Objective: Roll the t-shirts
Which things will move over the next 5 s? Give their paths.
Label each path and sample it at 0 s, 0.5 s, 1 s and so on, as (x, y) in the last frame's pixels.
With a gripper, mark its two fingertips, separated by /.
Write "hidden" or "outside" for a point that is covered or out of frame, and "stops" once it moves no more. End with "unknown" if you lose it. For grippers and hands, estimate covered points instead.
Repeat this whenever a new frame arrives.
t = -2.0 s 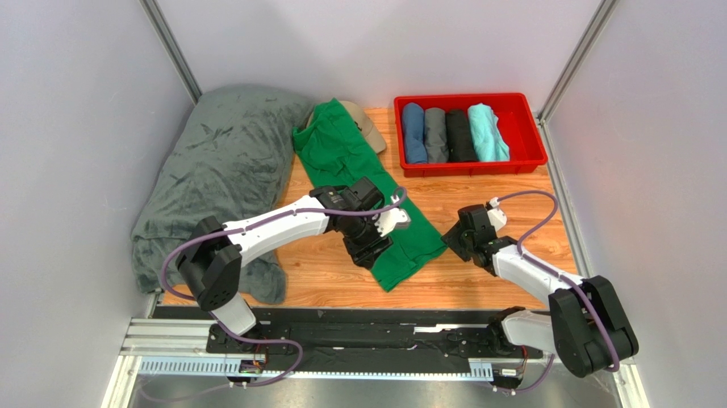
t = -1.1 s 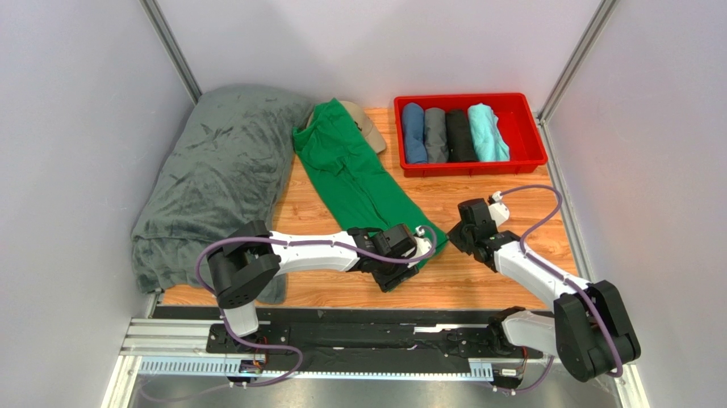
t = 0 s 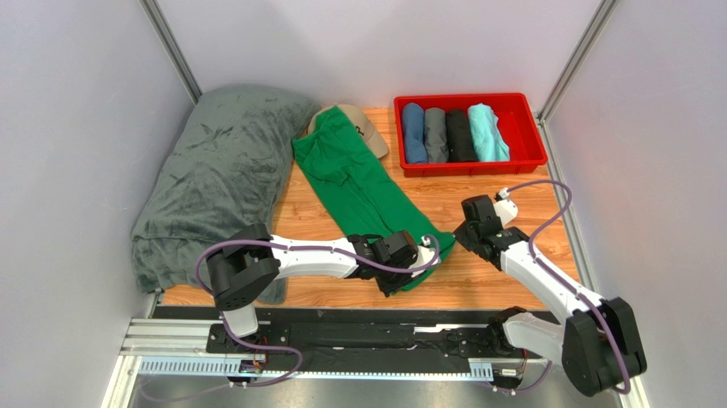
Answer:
robot's left gripper: (398, 291)/(398, 291) (395, 288)/(395, 288) (382, 272)/(382, 272) (372, 261)/(375, 265) (368, 241)/(370, 245) (380, 270)/(380, 270) (380, 262)/(380, 262) (377, 248)/(377, 248) (389, 245)/(389, 245) stops
robot's right gripper: (458, 234)/(458, 234) (446, 226)/(446, 226) (434, 215)/(434, 215) (428, 210)/(430, 211) (428, 205)/(432, 208) (414, 235)/(414, 236) (406, 229)/(406, 229) (417, 224)/(417, 225) (428, 229)/(428, 229) (431, 233)/(431, 233) (424, 230)/(424, 230)

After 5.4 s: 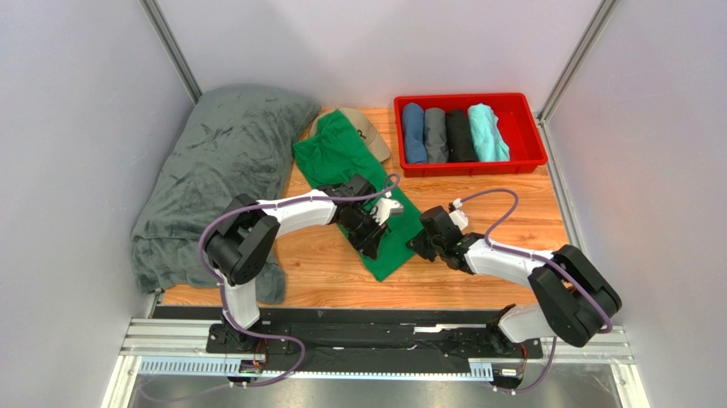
robot's left gripper: (376, 258)/(376, 259) (371, 256)/(372, 258) (376, 262)/(381, 272) (377, 260)/(385, 274) (378, 262)/(387, 278) (378, 262)/(388, 280) (380, 264)/(389, 280) (383, 265)/(390, 280) (383, 260)/(390, 274) (386, 265)/(386, 265) (384, 272)/(384, 272)
robot's right gripper: (408, 243)/(408, 243) (410, 236)/(414, 240) (437, 224)/(445, 234) (434, 236)/(445, 246) (428, 229)/(439, 239) (425, 226)/(436, 236) (426, 227)/(437, 237) (428, 233)/(438, 243) (423, 230)/(433, 239) (430, 231)/(431, 232) (427, 238)/(431, 242)

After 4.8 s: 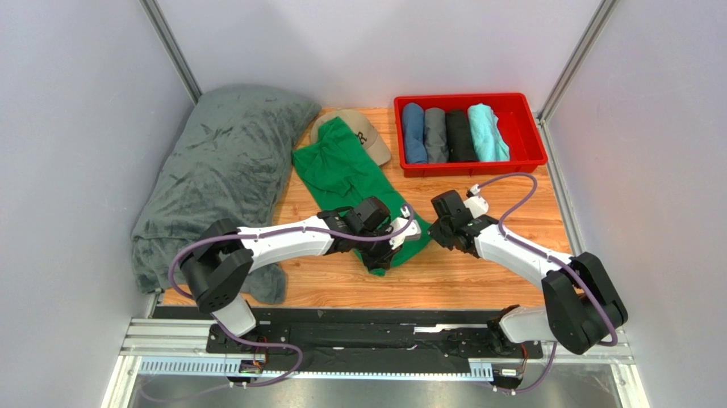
robot's left gripper: (389, 268)/(389, 268) (376, 279)/(376, 279) (375, 281)/(375, 281) (374, 281)/(374, 281) (374, 281)/(374, 281) (374, 281)/(374, 281) (374, 282)/(374, 282) (374, 281)/(374, 281) (374, 278)/(376, 283) (382, 262)/(387, 271) (374, 255)/(381, 268)
robot's right gripper: (431, 234)/(431, 234) (414, 239)/(425, 248) (400, 249)/(412, 260) (421, 254)/(432, 266) (396, 257)/(408, 269) (391, 255)/(400, 266) (388, 263)/(397, 273) (397, 263)/(403, 272) (400, 262)/(401, 263) stops

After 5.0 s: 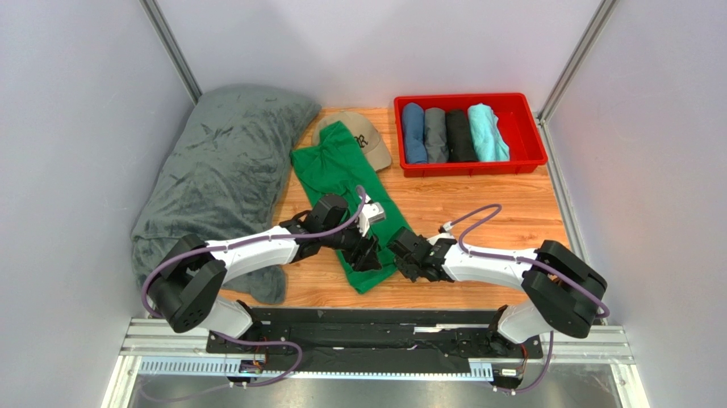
robot's left gripper: (374, 253)/(381, 267) (368, 256)/(376, 273) (365, 255)/(373, 271) (365, 252)/(367, 267) (367, 268)/(367, 285) (369, 270)/(372, 281) (372, 278)/(372, 278) (375, 276)/(375, 276) (376, 278)/(376, 278) (377, 277)/(377, 277) (402, 269)/(402, 269)
robot's right gripper: (396, 263)/(397, 264) (396, 270)/(397, 270) (397, 274)/(398, 275) (393, 268)/(396, 271) (392, 270)/(392, 270) (392, 271)/(392, 271) (397, 262)/(405, 272) (411, 249)/(423, 266) (413, 251)/(423, 264) (419, 255)/(426, 262) (442, 241)/(442, 241)

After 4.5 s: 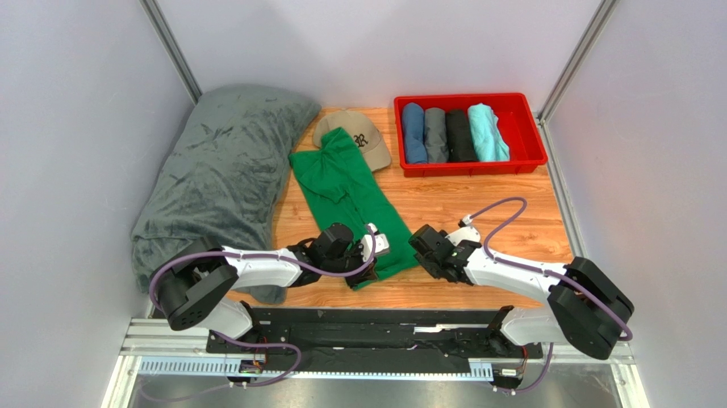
robot's left gripper: (377, 277)/(377, 277) (403, 268)/(403, 268) (400, 265)/(400, 265) (401, 266)/(401, 266) (401, 267)/(401, 267) (395, 253)/(405, 267) (412, 239)/(421, 253) (412, 246)/(420, 258) (414, 252)/(414, 252) (405, 243)/(405, 243) (407, 246)/(407, 246)
robot's right gripper: (420, 256)/(426, 262) (443, 240)/(443, 240) (439, 241)/(447, 246) (438, 241)/(446, 248) (437, 243)/(440, 245) (434, 232)/(434, 232) (434, 235)/(434, 235) (433, 236)/(433, 236) (430, 233)/(437, 236) (440, 237)/(445, 241) (430, 230)/(435, 233)

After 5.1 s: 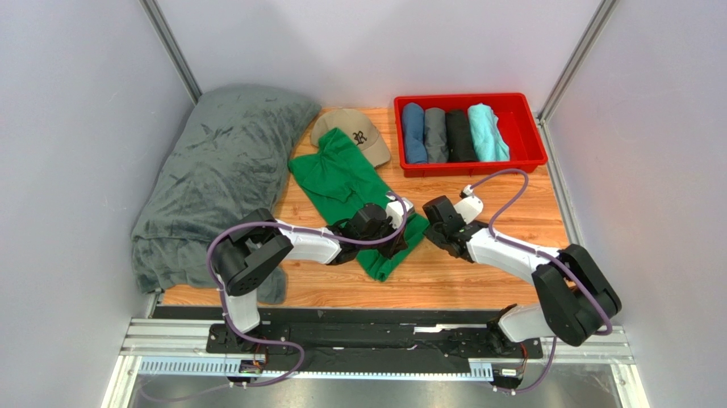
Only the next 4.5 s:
robot's left gripper: (407, 246)/(407, 246) (407, 245)/(407, 245) (405, 246)/(405, 246) (402, 244)/(402, 244) (393, 241)/(401, 248) (382, 228)/(390, 237) (391, 253)/(395, 266) (395, 265)/(398, 279) (389, 264)/(389, 265) (388, 265)/(388, 265)
robot's right gripper: (429, 230)/(434, 233) (423, 222)/(428, 226) (416, 227)/(423, 232) (415, 226)/(419, 228) (426, 231)/(426, 231) (432, 236)/(432, 236) (431, 235)/(431, 235) (431, 235)/(431, 235) (431, 235)/(431, 235) (429, 232)/(438, 238)

